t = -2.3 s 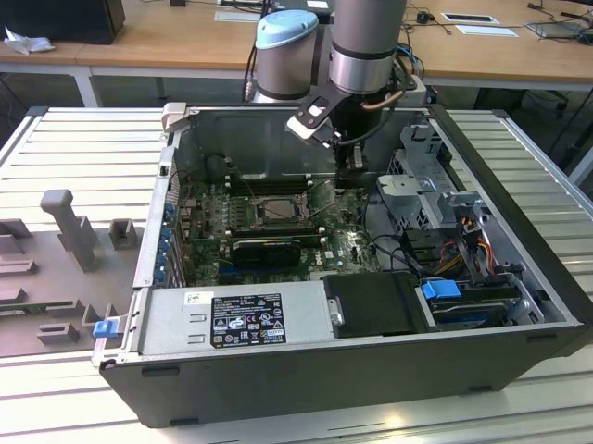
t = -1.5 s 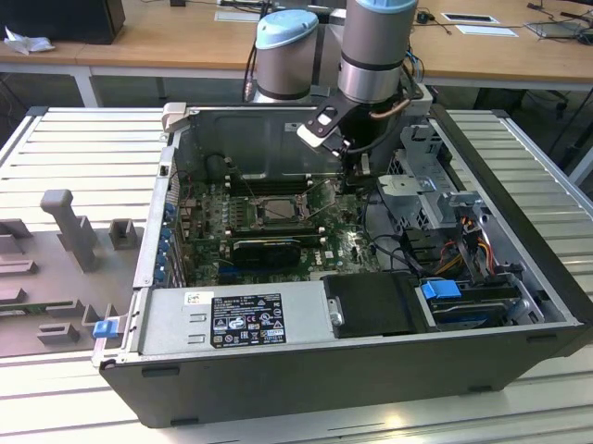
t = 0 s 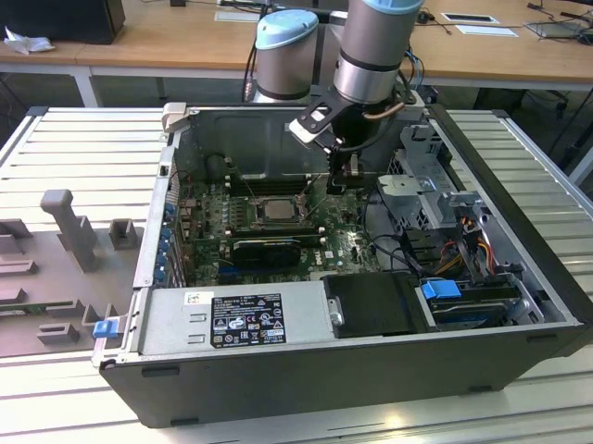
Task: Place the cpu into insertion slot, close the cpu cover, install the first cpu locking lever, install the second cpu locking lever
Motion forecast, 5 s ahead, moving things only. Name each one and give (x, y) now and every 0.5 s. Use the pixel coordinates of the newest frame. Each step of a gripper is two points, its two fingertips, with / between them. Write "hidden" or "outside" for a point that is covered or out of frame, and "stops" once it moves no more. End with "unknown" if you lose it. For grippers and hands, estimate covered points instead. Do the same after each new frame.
metal CPU cover: (314, 196) (313, 196) (313, 195) (311, 195) (309, 194) (307, 194) (305, 194) (303, 194) (301, 194) (290, 202) (281, 209)
gripper: (333, 194)/(333, 194) (332, 194)/(332, 194) (330, 194)/(330, 194) (326, 195)/(326, 194) (323, 195)/(323, 194) (321, 195)/(321, 194) (319, 195)/(319, 194) (318, 195)/(318, 194) (315, 195)/(315, 195) (309, 195)/(309, 195) (304, 199)/(304, 199)

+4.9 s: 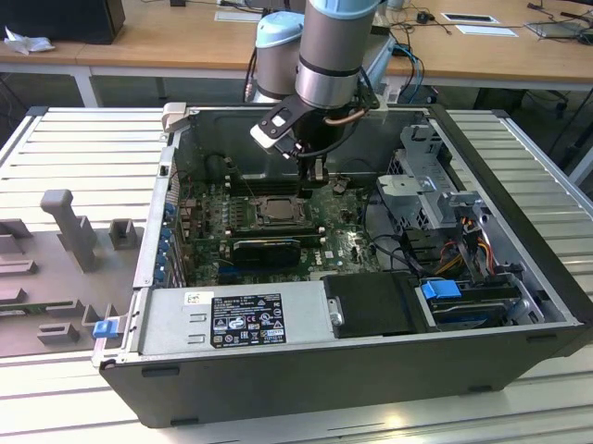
gripper: (304, 198)/(304, 198) (298, 202)/(298, 201) (293, 203)/(293, 203) (288, 205)/(288, 205) (284, 205)/(284, 205) (283, 205)/(283, 205) (283, 205)/(283, 205) (283, 204)/(283, 204) (283, 203)/(283, 203) (283, 201)/(283, 201) (284, 197)/(284, 196)

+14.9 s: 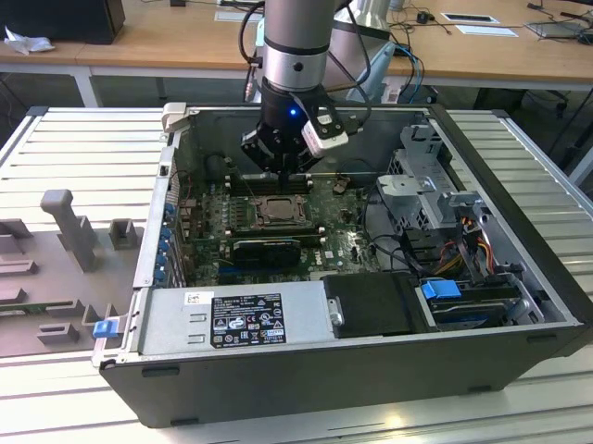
gripper: (282, 192)/(282, 192) (282, 186)/(281, 186) (282, 185)/(282, 185) (279, 185)/(278, 185) (270, 185)/(270, 185) (264, 185)/(264, 185) (255, 186)/(254, 186) (243, 186)/(243, 186) (233, 186)/(233, 186) (231, 184)/(230, 184) (230, 180)/(230, 180)

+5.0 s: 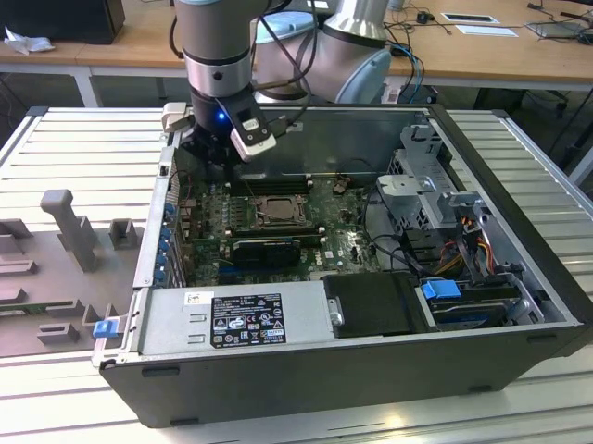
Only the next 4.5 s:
metal CPU locking lever: (246, 184) (247, 184) (247, 184) (247, 184) (248, 184) (249, 184) (251, 183) (252, 183) (256, 183) (268, 186)
gripper: (230, 180)/(230, 180) (230, 177)/(230, 177) (231, 176)/(231, 176) (233, 176)/(232, 176) (237, 176)/(236, 176) (239, 176)/(238, 176) (241, 176)/(241, 176) (244, 176)/(243, 176) (248, 176)/(248, 176) (253, 176)/(253, 176)

